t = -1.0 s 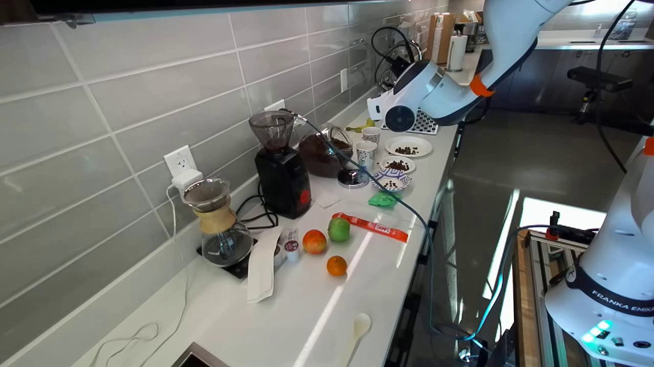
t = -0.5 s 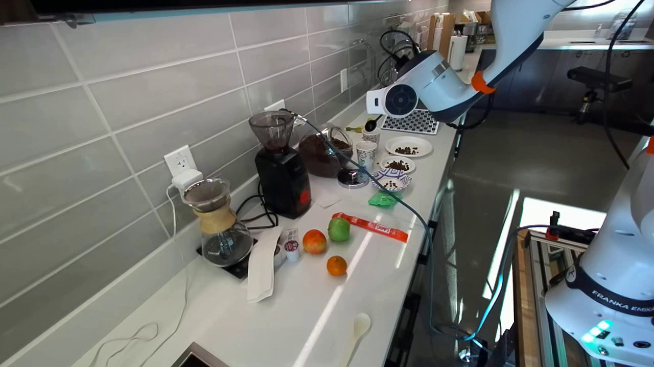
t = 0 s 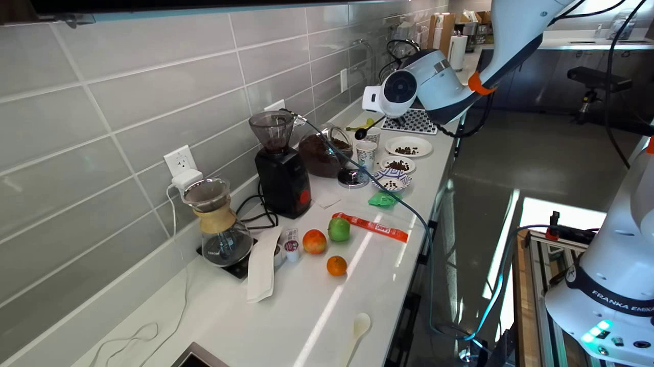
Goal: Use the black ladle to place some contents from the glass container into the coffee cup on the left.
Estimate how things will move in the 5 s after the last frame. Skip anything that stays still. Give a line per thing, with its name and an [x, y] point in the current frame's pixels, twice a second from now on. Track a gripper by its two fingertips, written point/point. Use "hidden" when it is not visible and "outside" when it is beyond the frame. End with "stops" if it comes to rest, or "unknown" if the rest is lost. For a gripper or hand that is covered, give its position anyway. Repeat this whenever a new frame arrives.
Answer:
black ladle: [372, 125] [366, 132] [363, 139] [361, 146] [359, 151] [358, 145] [356, 131] [349, 136] [354, 144] [363, 154] [358, 161]
gripper: [388, 111]/[389, 113] [382, 122]/[383, 124] [382, 131]/[382, 133] [378, 144]/[378, 146] [376, 148]/[377, 150] [376, 144]/[376, 146] [374, 127]/[375, 129] [366, 128]/[367, 130] [373, 144]/[374, 146] [379, 147]/[379, 149] [372, 156]/[372, 158]

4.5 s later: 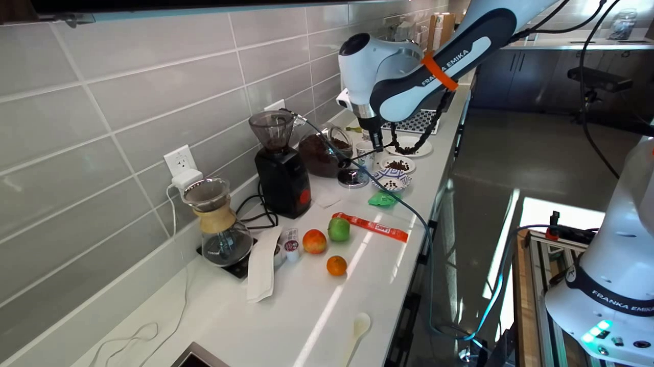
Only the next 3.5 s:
black ladle: [364, 155] [358, 161] [352, 167] [344, 175] [340, 187] [338, 197] stops
gripper: [379, 148]/[379, 150] [372, 156]/[372, 158] [362, 163]/[362, 165] [356, 170]/[356, 172] [348, 177]/[348, 179] [345, 180]/[345, 184] [345, 170]/[344, 185] [339, 164]/[336, 182]

